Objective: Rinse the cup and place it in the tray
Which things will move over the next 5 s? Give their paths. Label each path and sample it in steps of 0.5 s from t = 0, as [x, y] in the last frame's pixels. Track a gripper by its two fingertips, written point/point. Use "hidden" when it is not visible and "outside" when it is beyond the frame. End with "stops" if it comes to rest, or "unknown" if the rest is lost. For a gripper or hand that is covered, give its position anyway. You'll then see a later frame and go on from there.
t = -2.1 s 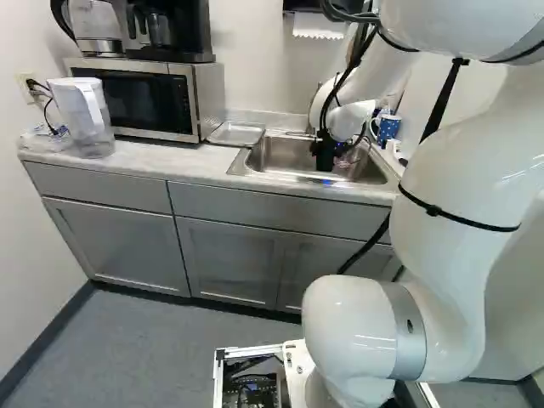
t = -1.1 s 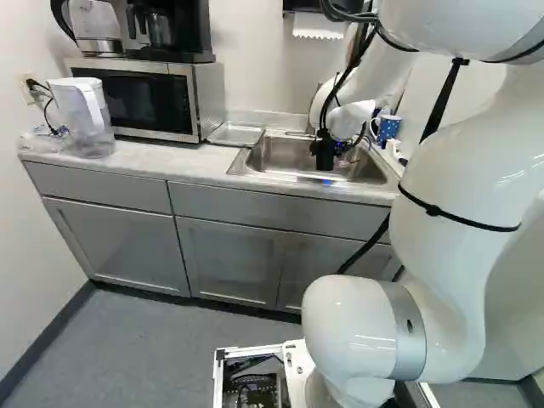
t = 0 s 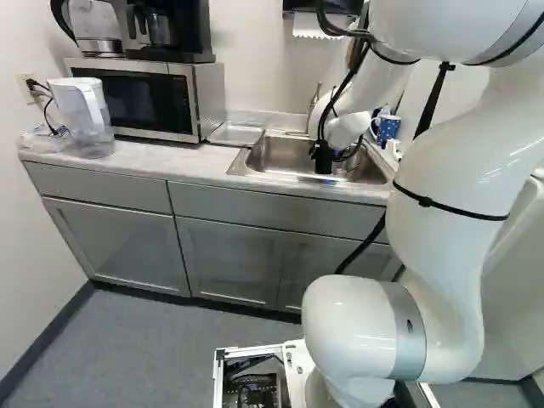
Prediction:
dark plastic cup: [323, 157] [323, 155] [323, 155] [323, 155] [323, 155] [323, 155] [323, 155] [323, 155] [322, 155] [318, 153] [308, 150]
robot gripper: [312, 153]/[334, 156] [312, 150]/[334, 153] [312, 150]/[334, 153] [312, 150]/[334, 153] [312, 150]/[334, 153] [312, 150]/[334, 153] [312, 150]/[334, 153] [312, 150]/[334, 153] [311, 150]/[333, 153] [306, 150]/[329, 152] [296, 146]/[318, 149]

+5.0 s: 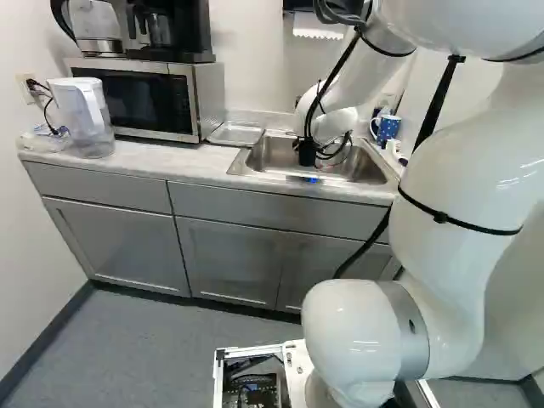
dark plastic cup: [308, 150] [304, 141] [304, 133] [299, 123] [295, 116] [294, 113] [292, 111] stops
robot gripper: [296, 146]/[318, 149] [292, 138]/[314, 140] [292, 129]/[314, 132] [288, 120]/[310, 122] [284, 113]/[306, 116] [282, 109]/[305, 112] [281, 107]/[304, 109] [280, 104]/[302, 108] [281, 102]/[301, 110] [282, 100]/[300, 113] [283, 98]/[298, 115]

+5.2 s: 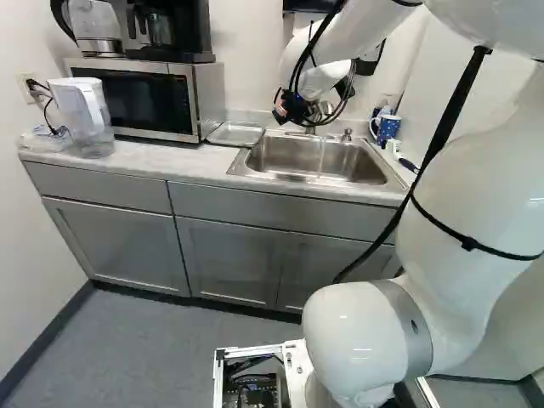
robot gripper: [284, 97]/[297, 116] [287, 97]/[294, 116] [290, 97]/[292, 117] [293, 97]/[290, 118] [295, 98]/[289, 118] [294, 98]/[290, 118] [292, 97]/[291, 118] [290, 97]/[293, 117] [288, 97]/[294, 117] [285, 98]/[296, 116] [283, 99]/[298, 115]

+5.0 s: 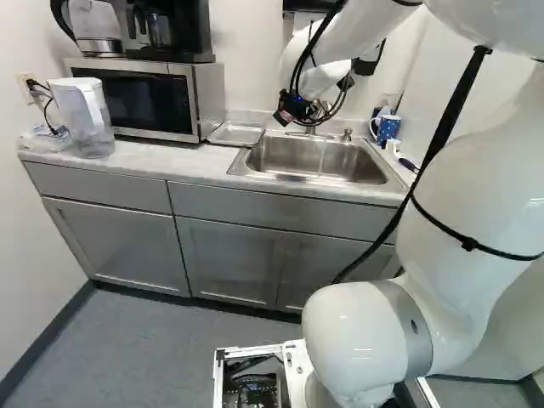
dark plastic cup: [290, 109] [290, 109] [290, 108] [288, 108] [285, 106] [273, 103] [259, 103] [247, 109] [243, 116] [243, 122] [243, 122]
robot gripper: [283, 99]/[298, 115] [282, 100]/[300, 112] [280, 102]/[300, 110] [278, 103]/[299, 108] [274, 103]/[296, 106] [261, 99]/[284, 102] [248, 101]/[270, 103] [236, 108]/[258, 110] [232, 115]/[254, 117] [230, 120]/[256, 122] [226, 117]/[261, 120]

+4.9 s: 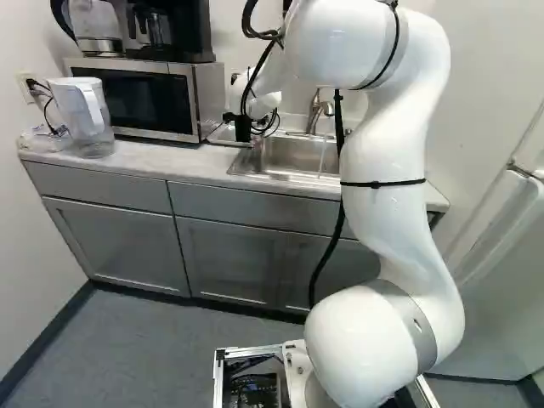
robot gripper: [226, 118]/[261, 122] [226, 110]/[261, 114] [227, 102]/[262, 105] [227, 93]/[263, 96] [237, 85]/[274, 89] [248, 76]/[286, 81] [261, 66]/[299, 72] [273, 60]/[312, 65] [281, 60]/[320, 65] [286, 63]/[325, 69] [289, 66]/[328, 71]

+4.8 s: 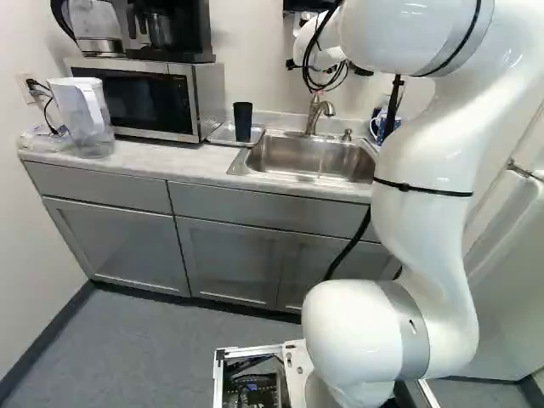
robot gripper: [289, 65]/[327, 71] [290, 67]/[328, 72] [289, 69]/[326, 74] [288, 71]/[325, 76] [288, 75]/[325, 81] [288, 79]/[324, 86] [286, 81]/[323, 88] [284, 79]/[320, 86] [280, 77]/[317, 85] [277, 81]/[315, 88] [277, 91]/[317, 97]

